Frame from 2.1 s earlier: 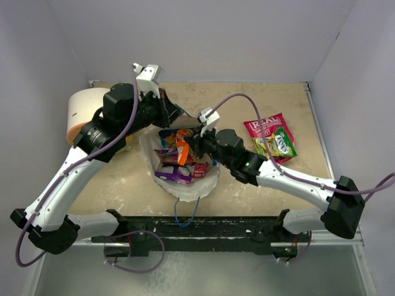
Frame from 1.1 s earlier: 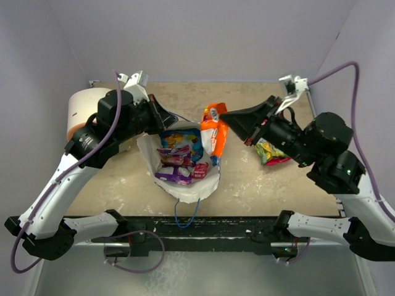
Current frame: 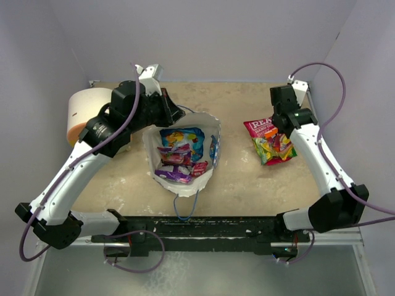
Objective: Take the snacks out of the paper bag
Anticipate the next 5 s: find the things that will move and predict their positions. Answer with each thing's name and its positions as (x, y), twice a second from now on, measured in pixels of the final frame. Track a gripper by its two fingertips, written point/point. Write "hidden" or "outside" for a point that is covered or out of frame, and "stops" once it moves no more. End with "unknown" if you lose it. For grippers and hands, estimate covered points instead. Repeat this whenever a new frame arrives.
orange candy packet: (280, 142) (277, 144) (273, 141) stops
robot's left gripper: (185, 113)/(185, 113) (189, 114)/(189, 114) (191, 114)/(191, 114) (189, 113)/(189, 113) (184, 114)/(184, 114) (187, 118)/(187, 118) (185, 122)/(185, 122) (184, 118)/(184, 118) stops
robot's right gripper: (285, 121)/(285, 121) (276, 126)/(276, 126) (267, 131)/(267, 131) (264, 128)/(274, 132) (254, 131)/(271, 136) (237, 142)/(253, 140) (208, 148)/(222, 132) (181, 178)/(184, 149) (175, 175)/(173, 153) (178, 163)/(177, 145) (177, 159)/(177, 151)

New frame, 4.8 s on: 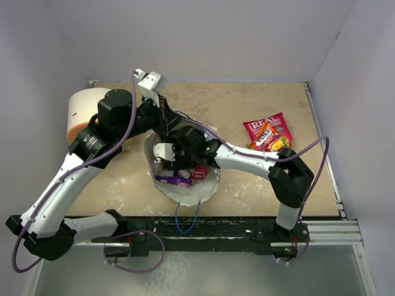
blue checkered paper bag: (183, 160) (181, 158) (180, 158) (180, 158) (180, 158) (180, 158) (181, 156) (182, 152) (183, 152) (182, 155) (185, 163)
purple Fox's berries packet: hidden (175, 157) (181, 153) (197, 131) (226, 113) (253, 114) (265, 125) (271, 136) stops
small blue candy packet: hidden hidden hidden (213, 155) (213, 153) (213, 151) (213, 149) (213, 147) (212, 146) (214, 147) hidden
robot's left gripper: (185, 117)/(185, 117) (180, 116)/(180, 116) (178, 114)/(178, 114) (177, 117)/(177, 117) (175, 118)/(175, 118) (175, 118)/(175, 118) (180, 119)/(180, 119) (186, 120)/(186, 120) (187, 120)/(187, 120) (185, 118)/(185, 118) (185, 111)/(185, 111)
robot's right gripper: (177, 162)/(177, 147) (177, 156)/(177, 156) (181, 152)/(181, 152) (201, 134)/(202, 133) (240, 109)/(241, 109) (269, 104)/(270, 105) (278, 129)/(278, 129) (282, 135)/(282, 135) (282, 137)/(285, 140) (277, 133)/(292, 143) (260, 126)/(280, 128)

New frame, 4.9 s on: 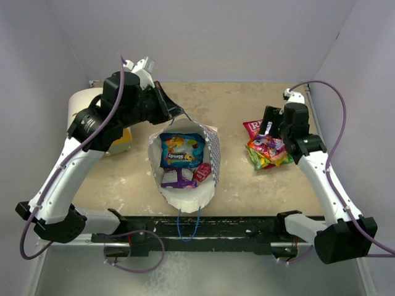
blue checkered paper bag: (185, 163) (186, 166) (183, 170) (182, 167) (179, 164) (178, 167) (180, 172) (175, 168) (180, 166) stops
blue Slendy snack bag: (182, 150) (183, 153) (182, 154) (183, 154) (183, 154) (183, 154) (180, 155) (178, 154) (176, 154) stops
small purple snack packet: (179, 178) (180, 181) (175, 183) (175, 181) (174, 179) (173, 182) (170, 187) (170, 184) (178, 183) stops
small red snack packet: (202, 173) (201, 175) (199, 178) (200, 177) (199, 176) (197, 180) (190, 184) (194, 181) (199, 175) stops
robot's left gripper: (183, 110)/(183, 110) (187, 108)/(187, 108) (183, 115)/(183, 115) (179, 122)/(179, 122) (181, 124)/(181, 124) (183, 123)/(183, 123) (184, 119)/(184, 119) (168, 116)/(168, 116) (168, 114)/(168, 114) (179, 117)/(179, 117) (181, 117)/(181, 117)
robot's right gripper: (262, 125)/(281, 128) (255, 126)/(276, 127) (247, 126)/(266, 123) (242, 134)/(259, 124) (206, 162)/(212, 137) (169, 172)/(172, 150) (175, 161)/(176, 148) (188, 156)/(189, 144) (189, 150)/(189, 135) (179, 160)/(176, 144) (174, 152)/(174, 139)

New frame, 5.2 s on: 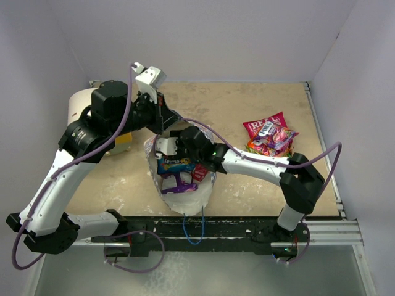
blue checkered paper bag: (181, 166) (179, 163) (177, 158) (177, 159) (177, 162) (176, 161) (174, 160) (174, 160) (180, 166) (187, 171) (192, 172)
blue Slendy snack bag: (177, 157) (175, 155) (171, 153) (170, 154) (171, 155) (171, 154) (170, 153) (171, 152) (178, 158) (184, 162) (191, 162)
small purple snack packet: (179, 183) (183, 180) (186, 175) (185, 176) (183, 179) (185, 176) (186, 173) (187, 174) (188, 183) (193, 189) (199, 191)
small red snack packet: (199, 173) (198, 169) (195, 163) (194, 163) (195, 165) (193, 163) (191, 161) (191, 161) (198, 167) (205, 174) (209, 179)
robot's left gripper: (181, 116)/(181, 116) (180, 116)/(180, 116) (181, 116)/(181, 116) (175, 113)/(175, 113) (186, 115)/(186, 115) (191, 116)/(191, 116) (192, 118)/(192, 118) (185, 114)/(185, 114) (174, 109)/(174, 109) (174, 110)/(174, 110) (171, 108)/(171, 108)
robot's right gripper: (180, 145)/(180, 132) (178, 144)/(179, 131) (175, 139)/(177, 127) (180, 148)/(183, 133) (171, 142)/(176, 126) (167, 143)/(169, 128) (160, 139)/(160, 131) (163, 137)/(163, 137) (177, 143)/(177, 143) (185, 161)/(185, 161) (185, 149)/(185, 149)

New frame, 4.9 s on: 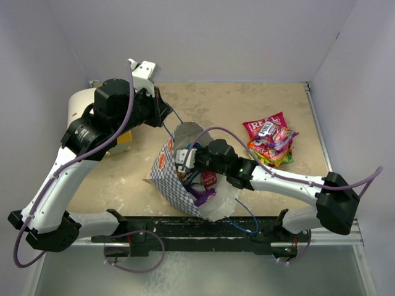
blue checkered paper bag: (192, 173) (190, 168) (190, 166) (192, 164) stops
orange candy packet: (268, 145) (268, 145) hidden (268, 146) (268, 146) (268, 146) (268, 146) (268, 146) (269, 146) (274, 147) (277, 147)
blue Slendy snack bag: (189, 163) (195, 156) (201, 128) (227, 113) (256, 132) (239, 144) (239, 144) (239, 144) (240, 147) (253, 157) (257, 161)
small purple snack packet: (199, 193) (197, 181) stops
small red snack packet: (209, 179) hidden (193, 165) stops
green candy packet: (270, 152) (270, 152) hidden (270, 152) (270, 153) (272, 155) (272, 155) (272, 155) (272, 155) (274, 154) (278, 152)
robot's left gripper: (172, 108)/(172, 108) (168, 106)/(168, 106) (173, 104)/(173, 104) (171, 109)/(171, 109) (172, 108)/(172, 108) (169, 105)/(169, 105) (162, 104)/(162, 104) (163, 105)/(163, 105) stops
robot's right gripper: (184, 152)/(184, 152) (194, 138)/(194, 138) (207, 108)/(207, 108) (240, 81)/(240, 81) (274, 75)/(274, 75) (256, 97)/(263, 96) (249, 128)/(266, 133) (247, 143)/(257, 145) (251, 141)/(251, 141) (268, 143)/(268, 143) (262, 138)/(272, 136)

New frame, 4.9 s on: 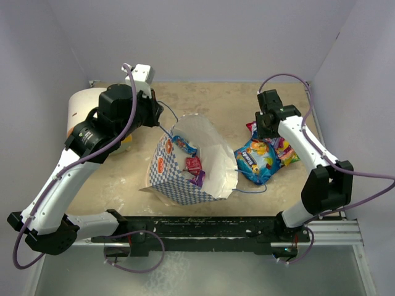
blue checkered paper bag: (191, 163) (189, 161) (177, 150) (185, 155) (180, 162) (180, 163) (180, 162) (179, 162) (177, 158) stops
small purple snack packet: (196, 179) (195, 176) (184, 161) (178, 168) (174, 168) (173, 167) (171, 165) (170, 163) (170, 162) (168, 167) (171, 177)
small red snack packet: (194, 165) (193, 163) (184, 145) (193, 151) (193, 157) (193, 156) (193, 155) (193, 154) (192, 151) (189, 153) (189, 154)
small blue candy packet: (184, 146) (183, 144) (183, 129) hidden hidden hidden hidden hidden hidden (190, 142) (189, 144)
robot's left gripper: (163, 107)/(163, 107) (159, 99)/(159, 99) (174, 84)/(174, 84) (185, 140)/(185, 140) (186, 136)/(186, 136) (186, 131)/(186, 131) (186, 128)/(186, 128) (187, 126)/(187, 126) (184, 126)/(184, 126) stops
robot's right gripper: (263, 138)/(270, 137) (242, 135)/(257, 135) (206, 163)/(219, 163) (220, 164)/(233, 162) (207, 189)/(208, 173) (176, 198)/(175, 185) (175, 179)/(173, 167) (169, 179)/(166, 168) (168, 171)/(168, 171) (168, 169)/(168, 169) (179, 171)/(179, 171)

